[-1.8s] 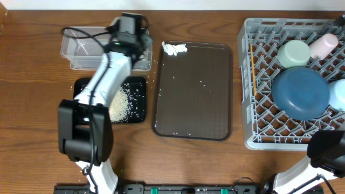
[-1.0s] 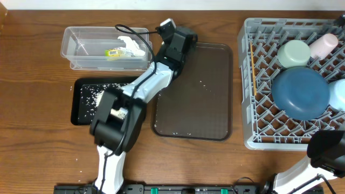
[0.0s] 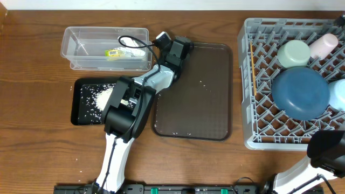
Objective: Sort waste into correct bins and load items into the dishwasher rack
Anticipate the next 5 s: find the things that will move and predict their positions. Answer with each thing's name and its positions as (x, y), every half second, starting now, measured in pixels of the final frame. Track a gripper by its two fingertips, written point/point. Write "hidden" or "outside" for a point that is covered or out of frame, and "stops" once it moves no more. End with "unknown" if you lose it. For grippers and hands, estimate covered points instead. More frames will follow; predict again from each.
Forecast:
left gripper: (171, 48)/(179, 51) (172, 48)/(177, 50) (157, 41)/(161, 43) (118, 40)/(121, 41) (88, 45)/(102, 48) (67, 62)/(98, 67) (62, 114)/(94, 118) (66, 127)/(99, 128) (82, 116)/(113, 124) (93, 110)/(124, 110) (88, 111)/(121, 107)

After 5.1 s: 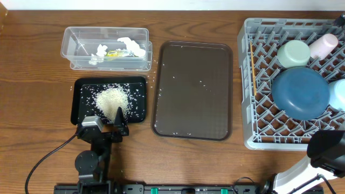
left gripper: (86, 112)/(120, 107) (87, 112)/(121, 108) (89, 113)/(123, 111) stops
right gripper: outside outside outside outside outside outside (294, 39)/(322, 38) (279, 61)/(311, 55) (269, 89)/(302, 86) (261, 104)/(296, 103) (259, 106)/(294, 106)

